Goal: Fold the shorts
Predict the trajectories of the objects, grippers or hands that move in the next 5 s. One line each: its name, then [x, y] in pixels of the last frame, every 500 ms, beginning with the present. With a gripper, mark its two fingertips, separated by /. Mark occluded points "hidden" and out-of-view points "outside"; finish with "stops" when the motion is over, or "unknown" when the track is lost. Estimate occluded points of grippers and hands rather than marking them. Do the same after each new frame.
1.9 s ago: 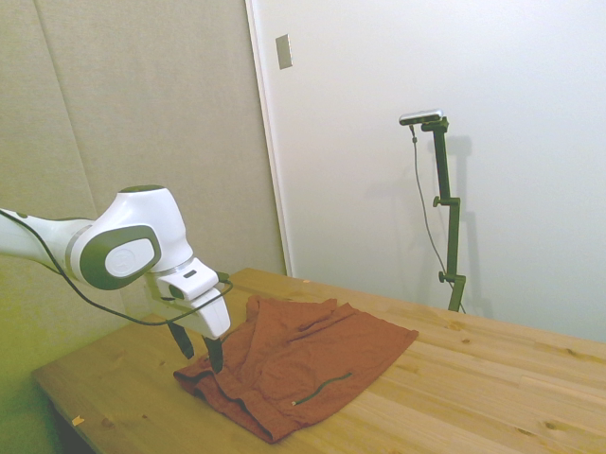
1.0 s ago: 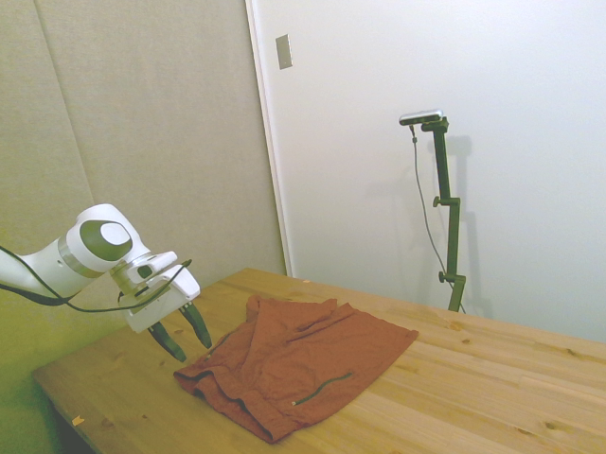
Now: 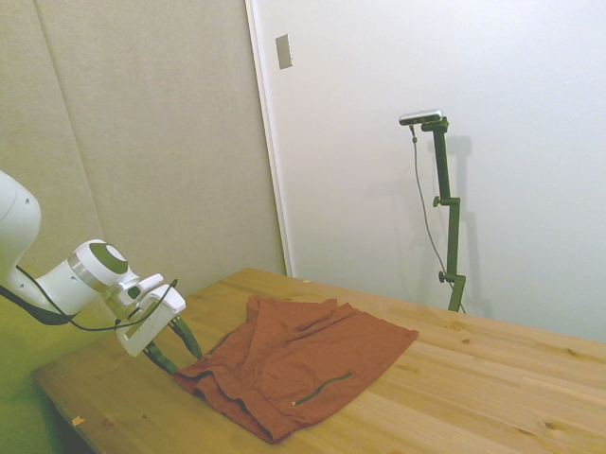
rust-red shorts: [295, 360] [296, 360] [296, 360] [296, 360] [295, 359] [294, 358] [308, 374] stops
gripper: [199, 355]/[180, 372] [201, 358]/[183, 374] [198, 367]/[188, 376] [193, 371]/[192, 371] [194, 344]/[194, 344] [205, 318]/[205, 318] [238, 348]/[238, 348] [275, 402]/[272, 400] [332, 411]/[313, 400] [298, 328]/[270, 331] [236, 328]/[214, 351]

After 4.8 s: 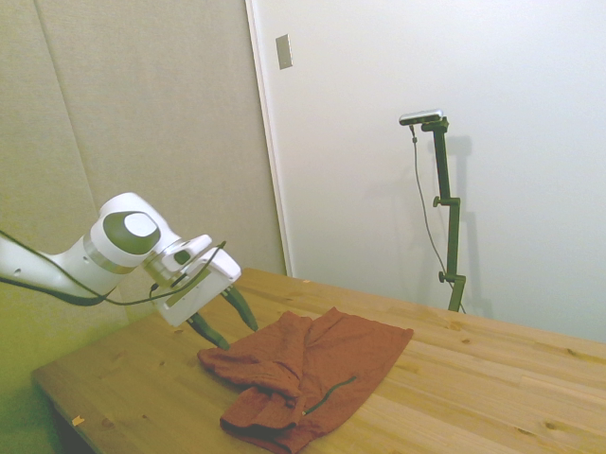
gripper: [252, 327]/[227, 346] [222, 340]/[201, 362] [222, 345]/[201, 366] [231, 341]/[209, 360] [242, 341]/[222, 359] [242, 342]/[232, 350] [237, 345]/[235, 346] [247, 323]/[247, 323] [296, 299]/[296, 299] [331, 294]/[331, 294] [362, 298]/[362, 298]

